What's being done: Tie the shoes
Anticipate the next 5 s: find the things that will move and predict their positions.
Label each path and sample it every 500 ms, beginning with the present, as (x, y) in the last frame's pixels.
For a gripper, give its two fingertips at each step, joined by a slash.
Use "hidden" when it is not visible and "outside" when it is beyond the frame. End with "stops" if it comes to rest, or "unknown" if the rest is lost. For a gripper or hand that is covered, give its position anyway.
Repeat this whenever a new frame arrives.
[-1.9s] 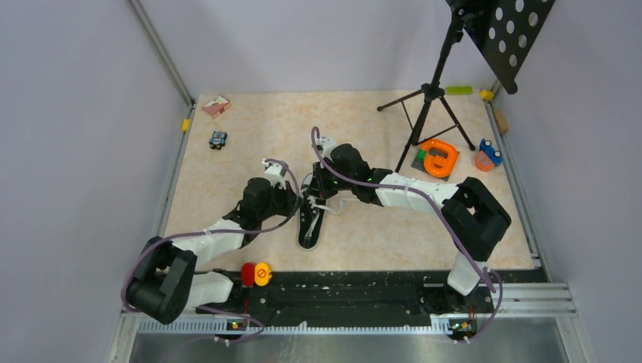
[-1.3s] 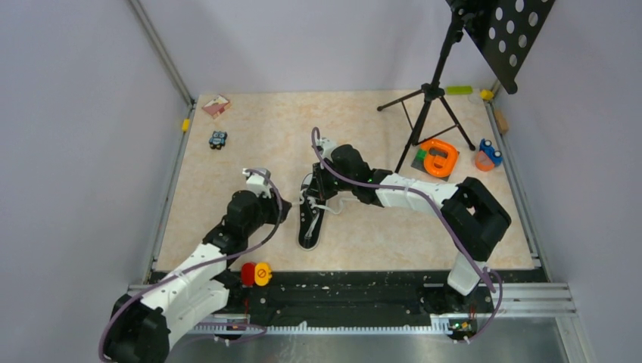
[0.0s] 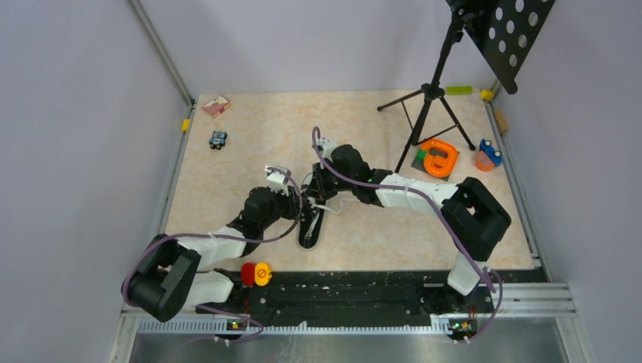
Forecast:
robot's left gripper: (300, 198)/(305, 199) (298, 197)/(298, 197) (292, 210)/(292, 210) (304, 213)/(304, 213) (313, 210)/(313, 210) (304, 203)/(315, 205) (309, 203)/(318, 204) (312, 201)/(319, 201) (316, 201)/(317, 201) stops
robot's right gripper: (306, 193)/(306, 193) (306, 193)/(306, 193) (304, 193)/(304, 193) (305, 194)/(305, 194) (311, 191)/(311, 191) (311, 191)/(311, 191) (310, 191)/(310, 191) (309, 190)/(309, 190) (309, 190)/(309, 190) (311, 191)/(315, 190) (314, 190)/(320, 188)

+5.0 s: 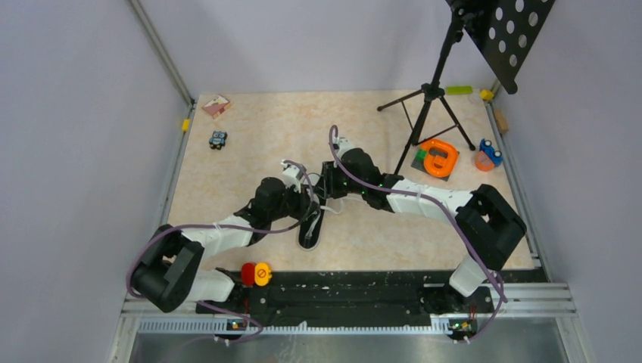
robot's left gripper: (319, 206)/(319, 206) (322, 210)/(322, 210) (323, 208)/(323, 208) (322, 209)/(322, 209) (321, 209)/(321, 209) (319, 202)/(324, 205) (315, 199)/(321, 202) (313, 200)/(320, 203) (303, 205)/(314, 209) (301, 203)/(316, 208) (310, 199)/(318, 203)

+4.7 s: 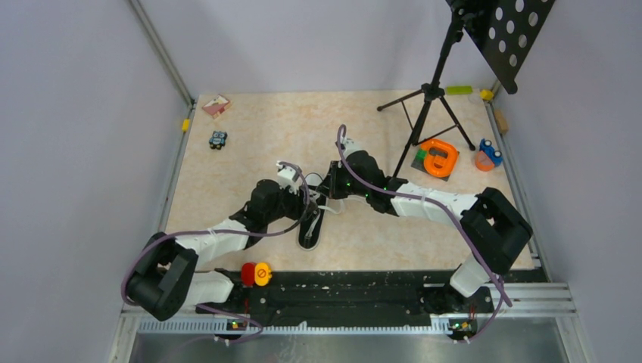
robot's left gripper: (306, 201)/(317, 205) (312, 199)/(319, 202) (314, 198)/(319, 200) (317, 198)/(317, 198) (317, 199)/(317, 199) (318, 199)/(318, 199) stops
robot's right gripper: (318, 188)/(318, 188) (317, 187)/(317, 187) (316, 187)/(316, 187) (315, 187)/(315, 187) (319, 183)/(332, 182) (374, 192)/(391, 194) (382, 194)/(391, 197) (372, 198)/(383, 202) (378, 200)/(379, 201) (381, 194)/(381, 194) (319, 162)/(319, 162)

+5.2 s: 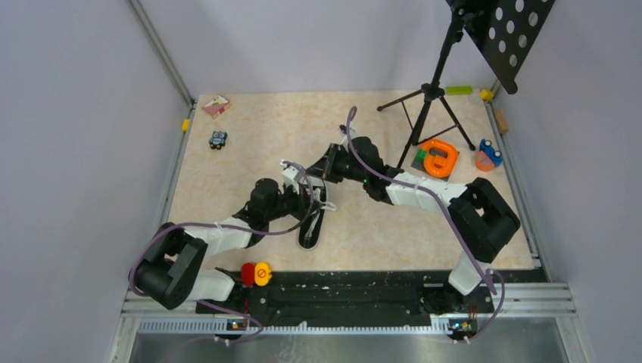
robot's right gripper: (306, 172)/(306, 172) (318, 192)/(318, 192) (327, 195)/(327, 195) (337, 212)/(337, 212) (338, 218)/(338, 218) (327, 216)/(327, 216) (315, 209)/(315, 209) (314, 219)/(314, 219) (318, 226)/(318, 226) (326, 232)/(326, 232) (330, 240)/(330, 240)

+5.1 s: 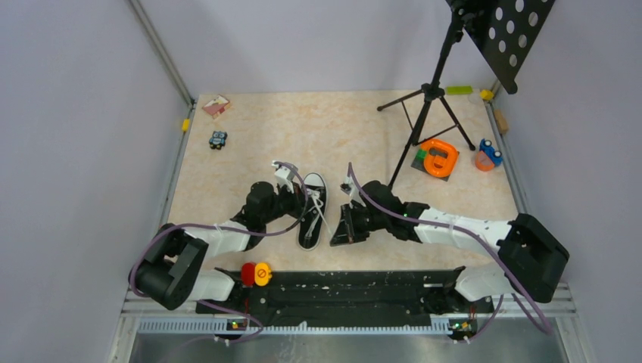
robot's right gripper: (331, 243)/(331, 243) (329, 242)/(329, 242) (313, 228)/(313, 228) (318, 242)/(318, 242) (324, 244)/(325, 244) (332, 220)/(340, 219) (329, 205)/(334, 205) (326, 205)/(332, 205) (328, 203)/(335, 203) (324, 203)/(331, 202) (317, 198)/(323, 197)

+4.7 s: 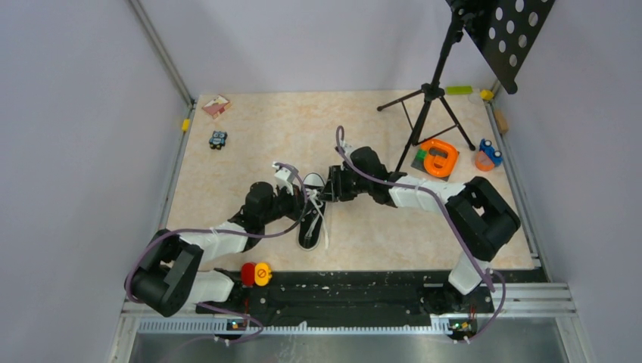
robot's right gripper: (319, 198)/(326, 197) (316, 201)/(322, 200) (316, 199)/(318, 198) (320, 200)/(320, 200) (318, 202)/(318, 202) (321, 205)/(321, 205) (318, 204)/(318, 204) (314, 207)/(314, 207) (307, 207)/(310, 206) (309, 208)/(314, 207) (312, 206)/(320, 204)

